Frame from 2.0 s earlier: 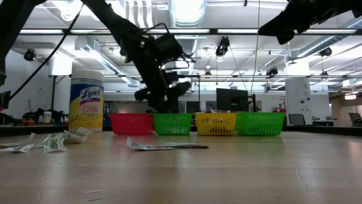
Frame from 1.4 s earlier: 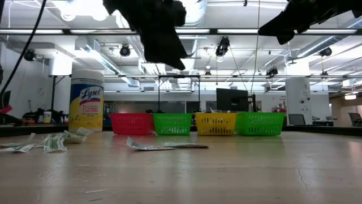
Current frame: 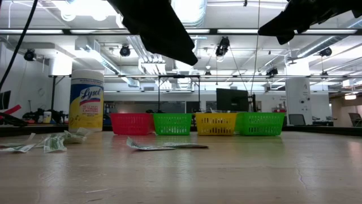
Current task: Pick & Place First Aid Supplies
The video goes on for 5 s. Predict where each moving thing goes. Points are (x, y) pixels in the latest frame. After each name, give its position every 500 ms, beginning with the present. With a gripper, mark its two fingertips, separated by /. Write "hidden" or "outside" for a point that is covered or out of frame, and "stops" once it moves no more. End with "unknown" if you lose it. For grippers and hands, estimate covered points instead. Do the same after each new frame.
bandage packet with red print: (186, 146) (186, 146) (186, 146) (186, 146) (186, 146) (187, 146) (194, 140) (214, 125) (238, 92) (232, 59) (212, 60)
robot's left gripper: (187, 54)/(184, 42) (198, 81)/(197, 75) (195, 116)/(195, 121) (193, 121)/(193, 127) (183, 134)/(184, 141) (188, 135)/(188, 139) (198, 127)/(199, 127) (214, 113)/(214, 113) (235, 81)/(235, 81) (231, 51)/(231, 51) (204, 36)/(204, 36)

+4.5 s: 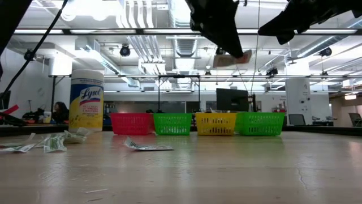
bandage packet with red print: (232, 59) (212, 60) (191, 62) (180, 85) (176, 100) (173, 111) (171, 119) hidden hidden hidden hidden
robot's left gripper: (231, 51)/(231, 51) (204, 36)/(204, 36) (192, 51)/(192, 51) (179, 79)/(179, 79) (172, 98)/(172, 98) (176, 104)/(176, 104) (171, 115)/(171, 115) (173, 114)/(175, 115) (170, 96)/(178, 97) (175, 47)/(179, 43) (166, 19)/(162, 8)

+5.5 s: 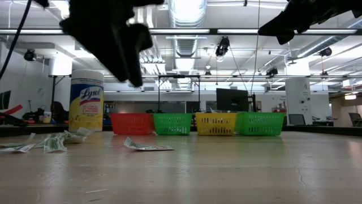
curled white bandage packet: (147, 146) (147, 146) (147, 146) (147, 146) (145, 144) (147, 142) (150, 138) (156, 131) (182, 90) (221, 23) hidden
robot's left gripper: (138, 71)/(126, 66) (125, 109)/(114, 109) (140, 108)/(134, 109) (139, 110)/(133, 111) (137, 123)/(132, 125) (134, 137)/(131, 139) (133, 144)/(133, 144) (135, 140)/(135, 140) (157, 112)/(157, 112) (212, 17)/(212, 17) (215, 5)/(215, 5)

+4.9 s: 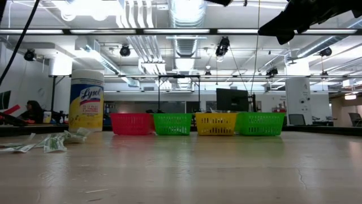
curled white bandage packet: hidden (191, 46) (170, 78) (169, 105) (172, 110) (173, 113) hidden hidden hidden hidden hidden
robot's left gripper: outside (188, 42)/(188, 42) (168, 75)/(168, 75) (165, 102)/(165, 102) (169, 111)/(169, 111) (170, 112)/(170, 112) (168, 112)/(173, 112) (156, 96)/(161, 94) (128, 82)/(128, 80) (96, 95)/(83, 95) (85, 118)/(69, 120)

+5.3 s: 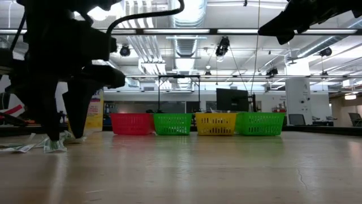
green and white bandage packet: (55, 144) (58, 147) (78, 144) (104, 111) (143, 27) (158, 31) (146, 67) (135, 89) (131, 102) (127, 114) (127, 114)
robot's left gripper: (80, 126)/(62, 128) (72, 144)/(56, 147) (73, 144)/(72, 145) (99, 112)/(99, 112) (141, 23)/(141, 23) (161, 24)/(161, 24) (148, 60)/(148, 60) (141, 96)/(141, 96) (134, 116)/(134, 116) (139, 117)/(139, 117) (139, 117)/(140, 117)

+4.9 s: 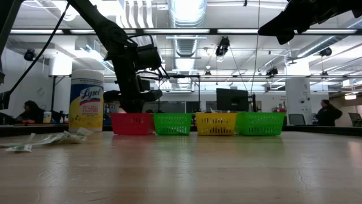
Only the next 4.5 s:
robot's left gripper: (139, 117)/(139, 117) (136, 117)/(143, 117) (144, 103)/(151, 102) (148, 79)/(154, 74) (120, 72)/(124, 65) (76, 76)/(78, 69) (26, 103)/(28, 100) (17, 111)/(21, 109) (6, 131)/(10, 133) outside

